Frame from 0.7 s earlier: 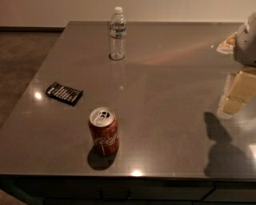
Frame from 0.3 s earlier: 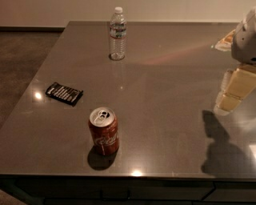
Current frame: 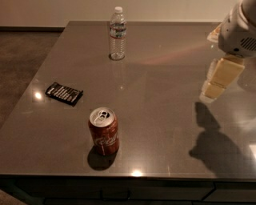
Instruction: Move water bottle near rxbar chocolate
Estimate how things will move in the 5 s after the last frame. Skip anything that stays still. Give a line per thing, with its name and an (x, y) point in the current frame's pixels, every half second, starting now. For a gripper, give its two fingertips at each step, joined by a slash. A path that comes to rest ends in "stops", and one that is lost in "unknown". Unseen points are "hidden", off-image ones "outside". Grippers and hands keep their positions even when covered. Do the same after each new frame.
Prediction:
robot gripper: (206, 99)/(209, 38) (190, 80)/(206, 29) (177, 67)/(202, 22) (167, 57)/(197, 18) (157, 51)/(187, 15) (144, 46)/(175, 13) (134, 42)/(165, 13) (125, 40)/(155, 13) (116, 39)/(146, 14) (109, 38)/(136, 15) (107, 33)/(122, 20)

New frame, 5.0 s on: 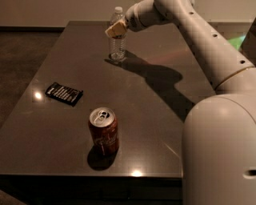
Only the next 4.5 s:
clear plastic water bottle: (118, 35) (116, 35) (114, 35) (102, 39) (90, 44) (82, 48) (78, 53) (77, 57) (77, 59) (78, 59)
robot gripper: (107, 33)/(122, 20) (106, 32)/(117, 22) (104, 32)/(112, 22) (92, 37)/(100, 25) (80, 43)/(88, 29) (71, 49)/(79, 33) (67, 53)/(74, 37) (65, 57)/(73, 40) (66, 58)/(73, 41) (67, 59)/(75, 41)

